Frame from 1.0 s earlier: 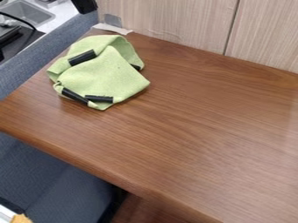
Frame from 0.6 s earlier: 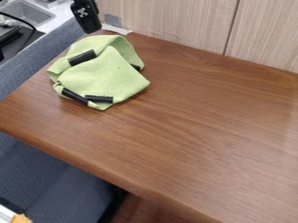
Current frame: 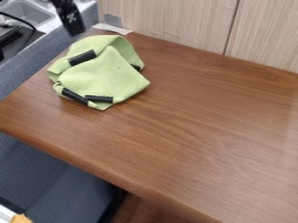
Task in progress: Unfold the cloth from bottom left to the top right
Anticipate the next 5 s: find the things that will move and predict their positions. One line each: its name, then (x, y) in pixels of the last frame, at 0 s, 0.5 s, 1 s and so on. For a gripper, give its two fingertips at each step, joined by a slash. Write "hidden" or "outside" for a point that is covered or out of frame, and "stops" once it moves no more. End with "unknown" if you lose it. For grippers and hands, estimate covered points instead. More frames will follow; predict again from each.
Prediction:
green cloth with black tape strips: (99, 72) (99, 72) (99, 72) (99, 72) (98, 73) (94, 74) (93, 74) (92, 73) (94, 71) (103, 74) (112, 78)
black robot gripper: (77, 35)/(70, 25) (60, 49)/(39, 35) (64, 64)/(36, 54) (66, 73)/(38, 67) (65, 86)/(37, 81) (57, 87)/(45, 83) (54, 86)/(48, 83) (55, 56)/(50, 54) (71, 34)/(66, 31) (110, 43)/(107, 39) (148, 52)/(148, 47)

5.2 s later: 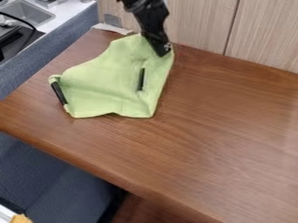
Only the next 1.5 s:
black robot gripper: (163, 55)/(164, 50) (161, 50)/(162, 44) (158, 44)/(159, 38) (156, 40)/(156, 33)

